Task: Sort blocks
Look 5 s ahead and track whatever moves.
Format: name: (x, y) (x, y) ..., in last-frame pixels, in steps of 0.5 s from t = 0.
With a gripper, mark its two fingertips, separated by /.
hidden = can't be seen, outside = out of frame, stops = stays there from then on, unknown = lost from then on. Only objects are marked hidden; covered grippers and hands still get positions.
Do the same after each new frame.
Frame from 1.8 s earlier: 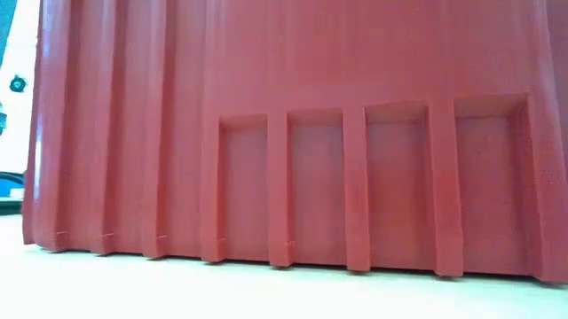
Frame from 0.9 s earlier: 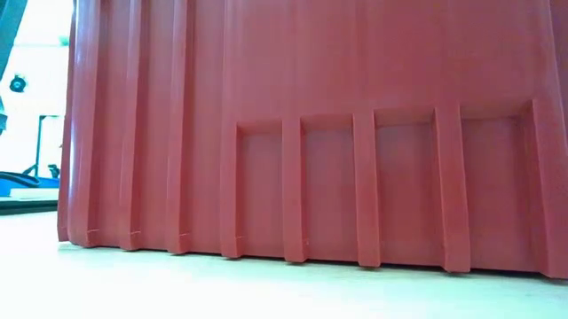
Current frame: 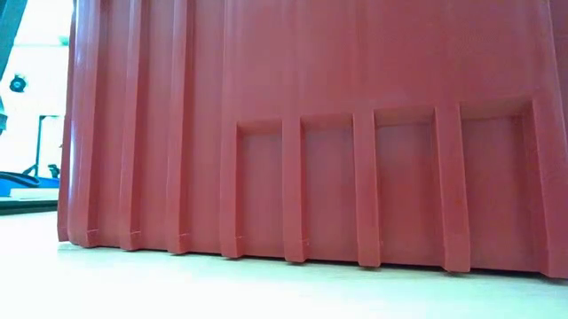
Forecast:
red plastic bin: (318, 133) (319, 133) (320, 128) (323, 126) (326, 126) (327, 126) (327, 126) (327, 126) (326, 126) stops

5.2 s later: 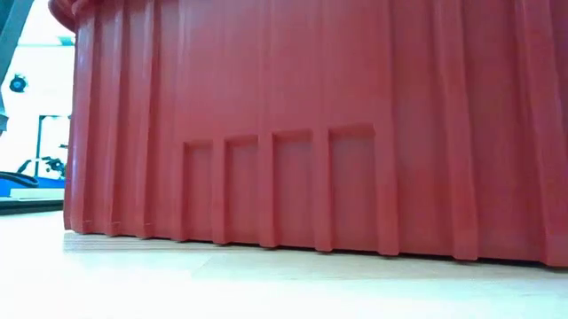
red plastic bin: (321, 126) (316, 127) (316, 127) (316, 127) (316, 127) (325, 126) (360, 126) (363, 127) (360, 128) stops

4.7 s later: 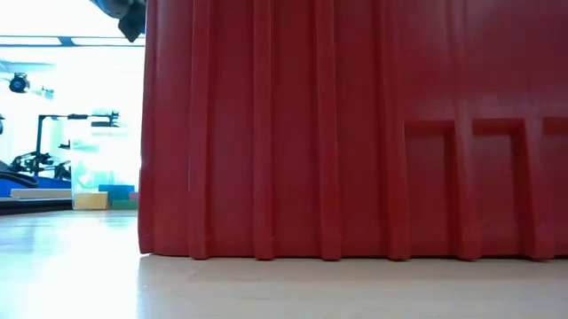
red plastic bin: (356, 128) (356, 128) (356, 128) (364, 128) (409, 131) (419, 132) stops
yellow block: (91, 201) (91, 201) (91, 201) (91, 201) (91, 201) (91, 201) (91, 201) (91, 201) (90, 200) (87, 195) (84, 189)
green block: (138, 205) (138, 205) (138, 205) (138, 205) (138, 205) (138, 205) (138, 205) (138, 205) (138, 203) (138, 195) (138, 187)
red arch block: hidden hidden hidden hidden (177, 199) (177, 199) (177, 199) (177, 199) (178, 199) (182, 194) (187, 190)
red block: (145, 196) (145, 196) (145, 196) (145, 196) (145, 196) (145, 196) (145, 196) (145, 196) (147, 195) (156, 193) (166, 191)
black robot gripper: outside outside outside outside (254, 85)/(254, 83) (229, 83)/(231, 81) (194, 89)/(199, 84) (173, 111)/(179, 106) (169, 131)/(172, 130) (182, 131)/(187, 128) (196, 130)/(201, 127)

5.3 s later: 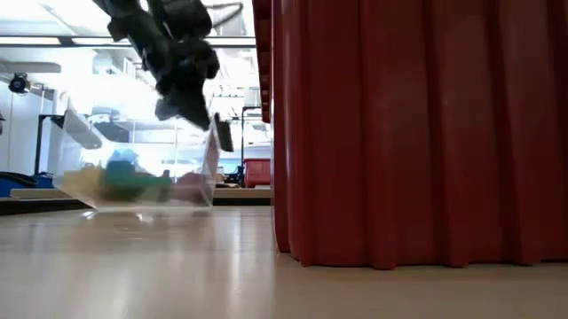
clear plastic box: (140, 155) (145, 144) (135, 131) (125, 126) (112, 135) (100, 144) (99, 148) (100, 150) stops
yellow block: (82, 186) (96, 191) (85, 180) (67, 179) (39, 194) (11, 208) (11, 210) (17, 209) (24, 207) stops
second yellow block: (91, 176) (99, 170) (83, 152) (73, 142) hidden hidden hidden hidden (12, 162) stops
green block: (138, 182) (152, 173) (140, 153) (119, 142) (87, 144) (55, 146) (65, 148) (84, 151) (104, 154) stops
second green block: (130, 191) (142, 188) (131, 173) (112, 167) (79, 172) (46, 176) (55, 179) (75, 181) (94, 183) stops
red arch block: (189, 188) (193, 180) (188, 160) (173, 152) (145, 163) (117, 173) (127, 175) (146, 174) (165, 173) stops
red block: (171, 190) (177, 173) (168, 151) (154, 139) (132, 145) (111, 150) (117, 156) (129, 163) (142, 170) stops
blue block: (201, 193) (207, 191) (206, 172) (196, 166) (171, 178) (145, 191) (153, 193) (169, 192) (186, 191) stops
black robot gripper: (204, 130)/(209, 126) (218, 106)/(224, 95) (205, 91)/(223, 69) (194, 88)/(219, 60) (187, 104)/(213, 76) (179, 121)/(206, 92) (185, 126)/(210, 98) (193, 129)/(216, 102) (202, 132)/(223, 105) (219, 105)/(229, 80) (176, 91)/(182, 82)

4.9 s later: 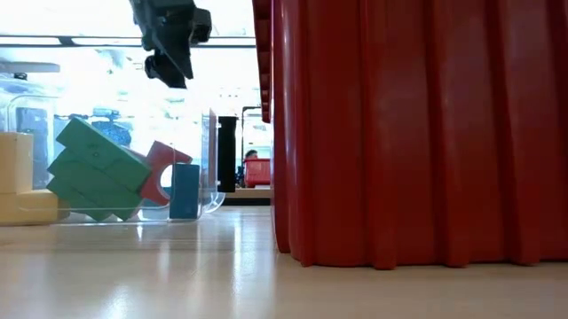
clear plastic box: (102, 153) (102, 153) (116, 157) (130, 161) (160, 159) (157, 154) (156, 153) (155, 153) stops
yellow block: (24, 207) (24, 207) (45, 206) (66, 205) (111, 206) (113, 206) (129, 199) (145, 191) (153, 188) stops
second yellow block: (12, 163) (12, 163) (39, 164) (66, 166) (104, 164) (104, 162) (119, 159) (133, 156) (140, 156) stops
green block: (104, 155) (104, 155) (120, 156) (137, 158) (187, 159) (193, 157) (200, 156) (208, 155) (211, 159) (211, 164) (210, 170)
second green block: (94, 183) (94, 183) (110, 183) (127, 183) (182, 184) (186, 183) (193, 179) (200, 175) (203, 175) (202, 177) (201, 180)
red arch block: (165, 173) (165, 173) (176, 175) (187, 176) (231, 177) (238, 176) (234, 174) (230, 171) hidden hidden hidden
red block: (142, 170) (142, 170) (155, 173) (169, 175) (217, 170) (222, 168) (222, 168) (223, 168) hidden hidden hidden
blue block: (185, 191) (185, 191) (194, 191) (204, 191) (240, 191) (243, 191) (239, 186) (234, 181) hidden hidden hidden
black robot gripper: (186, 89)/(192, 78) (136, 98)/(142, 97) (125, 108)/(132, 99) (115, 118)/(122, 100) (131, 102)/(134, 93) (129, 96)/(132, 86) (126, 101)/(127, 86) (124, 107)/(123, 87) (123, 109)/(120, 87) stops

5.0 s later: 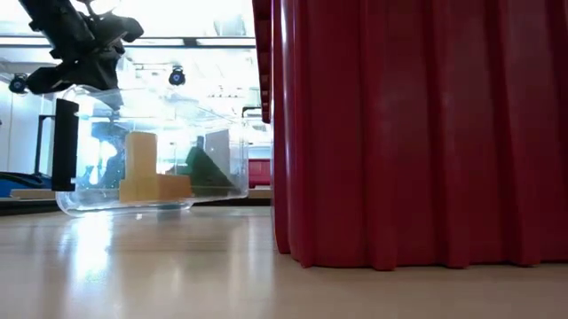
clear plastic box: (151, 152) (142, 155) (134, 158) (129, 157) (147, 152) (178, 146) (192, 137) (211, 126) (206, 113) (200, 101) (197, 93)
yellow block: (155, 188) (139, 194) (123, 201) (134, 204) (187, 200) (221, 188) (231, 165) (250, 135) (218, 161) (186, 188) (167, 204)
second yellow block: (141, 158) (127, 174) (113, 190) (113, 201) (153, 199) (198, 187) (212, 165) (231, 137) hidden hidden hidden
long yellow block: (136, 190) (110, 194) (83, 199) (63, 202) (56, 203) stops
green block: (210, 170) (205, 181) (200, 192) (193, 194) (197, 185) (205, 181) (203, 175) (222, 166) (173, 183) (124, 201) (95, 212)
second green block: (201, 180) (187, 186) (173, 193) (172, 194) (184, 190) (187, 186) (193, 180) (210, 175) (171, 184) (133, 194) (109, 199)
black robot gripper: (120, 110)/(118, 90) (101, 112)/(108, 92) (83, 113)/(98, 94) (81, 117)/(98, 98) (122, 117)/(131, 102) (168, 104)/(172, 95) (177, 85)/(181, 77) (177, 68)/(182, 58) (172, 58)/(175, 48) (167, 47)/(168, 38) (163, 41)/(163, 32)

